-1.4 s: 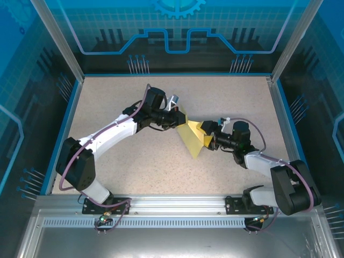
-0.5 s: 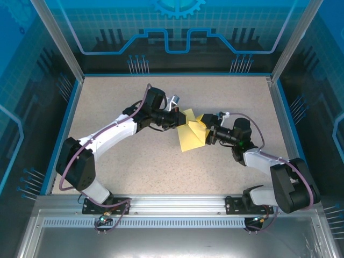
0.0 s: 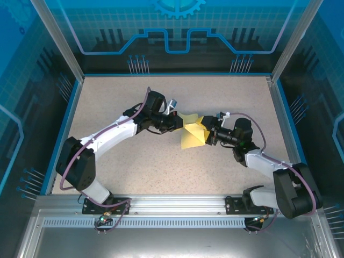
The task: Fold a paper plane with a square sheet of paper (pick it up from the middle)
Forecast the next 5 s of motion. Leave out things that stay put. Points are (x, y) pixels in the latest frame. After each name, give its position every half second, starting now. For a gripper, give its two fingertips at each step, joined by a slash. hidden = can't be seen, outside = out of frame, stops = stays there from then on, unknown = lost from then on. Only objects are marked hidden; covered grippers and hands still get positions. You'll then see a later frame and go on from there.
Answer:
yellow sheet of paper: (193, 131) (192, 132) (192, 132) (192, 133) (193, 134) (195, 135) (204, 128) (202, 137) (198, 146) (193, 150) (191, 150)
robot's left gripper: (184, 126)/(184, 126) (182, 129)/(183, 129) (181, 131)/(183, 130) (178, 132)/(183, 130) (177, 132)/(184, 131) (186, 138)/(195, 144) (178, 130)/(190, 138) (158, 118)/(172, 118) (151, 118)/(164, 116) (148, 118)/(162, 117) (151, 121)/(164, 119)
robot's right gripper: (197, 121)/(197, 131) (196, 126)/(197, 132) (197, 128)/(197, 132) (198, 131)/(198, 133) (201, 136)/(201, 136) (202, 136)/(202, 136) (208, 128)/(208, 128) (212, 138)/(212, 138) (195, 147)/(195, 147) (181, 159)/(186, 155) (182, 151)/(192, 148)

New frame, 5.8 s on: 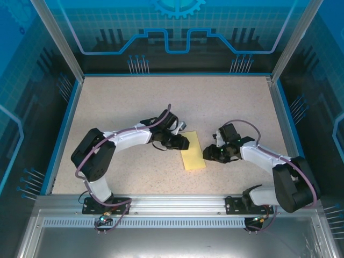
robot's left gripper: (182, 148)/(188, 148) (182, 153)/(185, 153) (182, 154)/(185, 154) (181, 154)/(184, 155) (182, 154)/(184, 155) (182, 154)/(185, 154) (183, 152)/(186, 153) (180, 146)/(183, 146) stops
robot's right gripper: (204, 157)/(211, 158) (202, 158)/(208, 160) (200, 158)/(205, 160) (202, 159)/(204, 160) (201, 158)/(202, 158) (196, 154)/(196, 154) (191, 152)/(192, 153) (190, 153)/(191, 154) (188, 152)/(189, 152) stops

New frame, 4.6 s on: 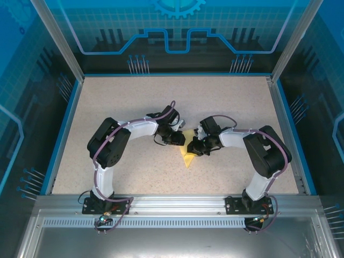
robot's left gripper: (180, 144)/(183, 145) (180, 145)/(183, 145) (180, 146)/(183, 146) (180, 146)/(183, 146) (180, 146)/(182, 146) (178, 144)/(180, 144) (173, 140)/(176, 140) (177, 151)/(180, 150) (181, 153)/(182, 153) stops

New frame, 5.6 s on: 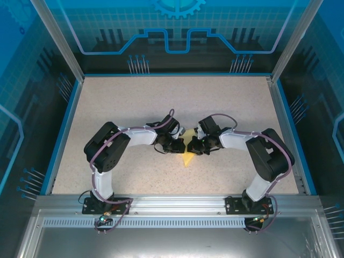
yellow sheet of paper: (188, 145) (189, 145) (190, 145) (191, 145) (193, 144) stops
robot's right gripper: (188, 151)/(188, 152) (191, 154)/(191, 154) (193, 154)/(193, 155) (193, 149)/(194, 149) (197, 150)/(197, 150) (206, 148)/(206, 149) (199, 149)/(199, 149) (201, 147)/(201, 147) (208, 147)/(208, 147) (195, 150)/(195, 150) (188, 158)/(188, 158)

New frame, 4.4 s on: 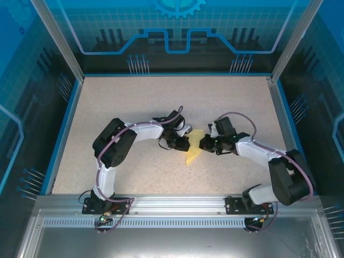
robot's right gripper: (200, 146)/(200, 146) (188, 157)/(188, 157) (185, 159)/(185, 159) (184, 160)/(184, 160) (184, 162)/(185, 162) (183, 162)/(184, 162) (184, 163)/(184, 163) (184, 163)/(185, 163) (181, 163)/(182, 163) (187, 152)/(188, 152) (197, 151)/(197, 151)

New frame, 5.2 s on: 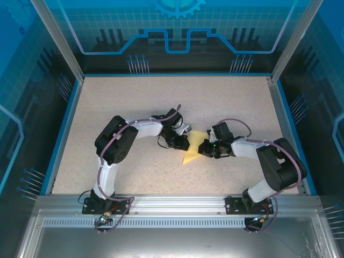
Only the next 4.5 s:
robot's left gripper: (187, 151)/(187, 151) (184, 148)/(189, 149) (186, 150)/(189, 151) (185, 160)/(188, 160) stops
robot's right gripper: (199, 152)/(199, 152) (199, 152)/(199, 152) (199, 152)/(199, 152) (199, 153)/(199, 153) (201, 154)/(202, 154) (206, 150)/(211, 152) (205, 151)/(210, 154) (203, 150)/(208, 154) (202, 148)/(206, 152) (200, 149)/(204, 153)

